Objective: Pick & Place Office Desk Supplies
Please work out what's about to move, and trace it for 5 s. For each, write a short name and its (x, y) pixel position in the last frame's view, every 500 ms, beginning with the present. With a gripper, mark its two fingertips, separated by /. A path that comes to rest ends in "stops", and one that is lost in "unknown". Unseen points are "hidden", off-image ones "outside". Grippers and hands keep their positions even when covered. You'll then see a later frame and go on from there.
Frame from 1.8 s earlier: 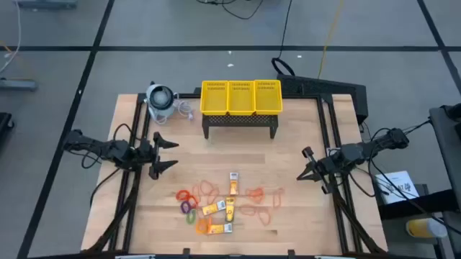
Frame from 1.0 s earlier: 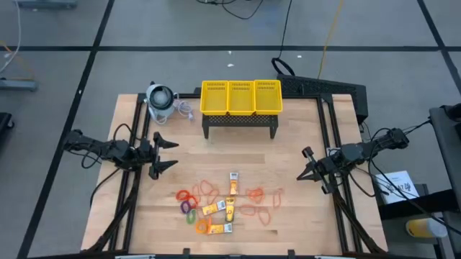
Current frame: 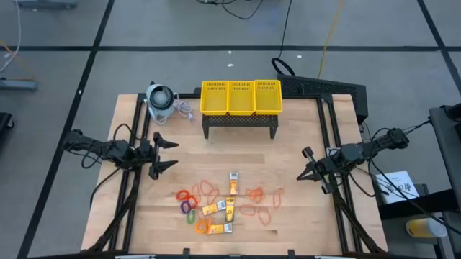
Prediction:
robot's right gripper: (296, 180)/(296, 180) (296, 180)/(296, 180) (296, 180)/(296, 180) (302, 176)/(302, 176) (310, 182)/(310, 182) (280, 189)/(280, 189) (267, 198)/(265, 187) (274, 194)/(274, 185) (276, 197)/(275, 188) (278, 193)/(278, 185) (279, 194)/(279, 190)

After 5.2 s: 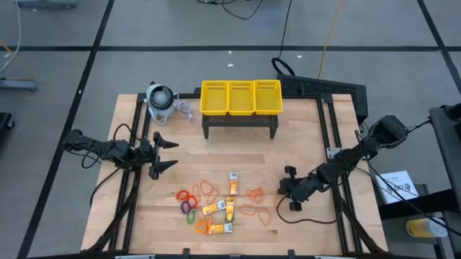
orange rubber band: (279, 198) (274, 198) (268, 200) (263, 202) (261, 200) (246, 169) (245, 129) (258, 100) (263, 92) stops
robot's right gripper: (280, 193)/(279, 192) (272, 194)/(272, 194) (263, 193)/(263, 193) (263, 200)/(263, 200) (257, 192)/(257, 192) (241, 161)/(241, 161) (242, 120)/(242, 120) (262, 92)/(262, 92) (269, 89)/(269, 88) (269, 90)/(274, 86) (269, 93)/(276, 86)

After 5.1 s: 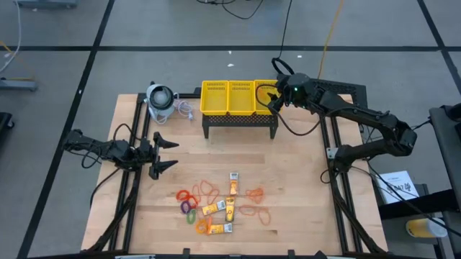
orange rubber band: (256, 195) (256, 195) (256, 195) (256, 195) (256, 195) (256, 195) (256, 195) (256, 196) (256, 185) (256, 175) (258, 151)
robot's right gripper: (269, 93)/(276, 86) (270, 107)/(275, 98) (267, 167)/(266, 157) (267, 191)/(268, 184) (264, 196)/(265, 189) (259, 196)/(260, 190) (257, 193)/(258, 188) (257, 190)/(257, 190) (253, 188)/(253, 188) (257, 179)/(257, 179) (260, 143)/(260, 143)

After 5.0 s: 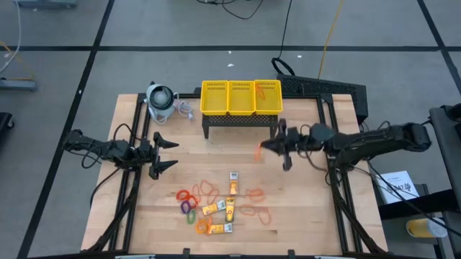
orange rubber band: (258, 151) (264, 112) (269, 100) (267, 103) stops
orange rubber band: (256, 196) (256, 196) (256, 196) (256, 196) (256, 196) (256, 196) (256, 196) (256, 196) (262, 189) (263, 187) (264, 186)
robot's right gripper: (260, 143)/(260, 143) (267, 104)/(267, 104) (271, 93)/(271, 93) (269, 97)/(272, 93) (263, 116)/(264, 107) (261, 170)/(261, 160) (261, 191)/(260, 182) (261, 194)/(260, 186) (266, 186)/(266, 179) (272, 182)/(272, 180) (271, 177)/(271, 177)

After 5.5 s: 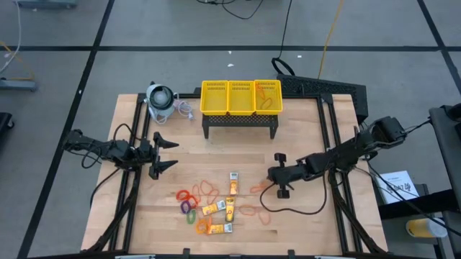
orange rubber band: (265, 184) (262, 172) (258, 159) (261, 139) (267, 114) (270, 99) (269, 104) stops
robot's right gripper: (267, 177)/(267, 177) (260, 171)/(260, 171) (256, 161)/(256, 161) (255, 125)/(255, 125) (269, 93)/(269, 93) (273, 91)/(273, 91) (271, 93)/(274, 91) (266, 101)/(271, 94) (258, 165)/(256, 155) (260, 191)/(258, 183) (266, 190)/(265, 183)

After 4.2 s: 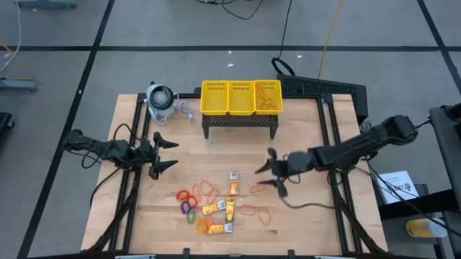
orange rubber band: (259, 189) (259, 189) (259, 189) (258, 188) (256, 166) (253, 140) (257, 115) (266, 101) stops
robot's right gripper: (257, 182)/(255, 173) (264, 190)/(263, 183) (267, 189)/(266, 183) (265, 182)/(265, 182) (257, 177)/(257, 176) (257, 150)/(257, 150) (263, 115)/(263, 115) (275, 95)/(275, 95) (274, 95)/(276, 94) (266, 107)/(270, 100) (268, 166)/(263, 158)

